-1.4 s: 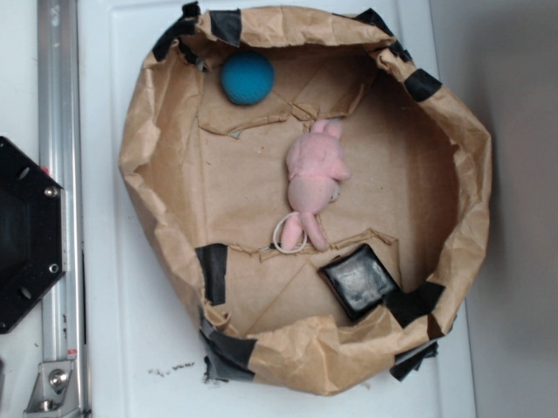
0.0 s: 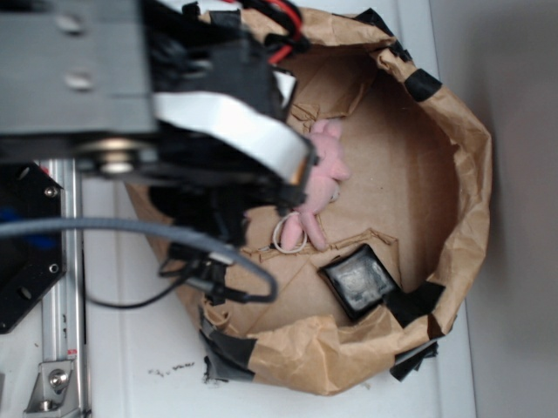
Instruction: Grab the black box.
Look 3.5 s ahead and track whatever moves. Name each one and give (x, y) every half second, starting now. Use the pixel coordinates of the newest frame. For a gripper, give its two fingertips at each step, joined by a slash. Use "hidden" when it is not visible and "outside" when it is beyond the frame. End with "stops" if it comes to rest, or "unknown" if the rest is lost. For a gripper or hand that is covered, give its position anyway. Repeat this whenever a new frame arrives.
black box: (359, 281) hidden hidden hidden (359, 281) hidden (281, 155) (274, 119)
pink plush bunny: (314, 181) (314, 181) (314, 181) (314, 181) (314, 181) (303, 179) (246, 171) (246, 171)
robot gripper: (242, 202)/(270, 109) (279, 239)/(306, 155) (315, 275)/(342, 200) (343, 304)/(373, 240) (338, 303)/(362, 239) (335, 284)/(347, 232) (263, 172)/(284, 120) (263, 144)/(274, 80)

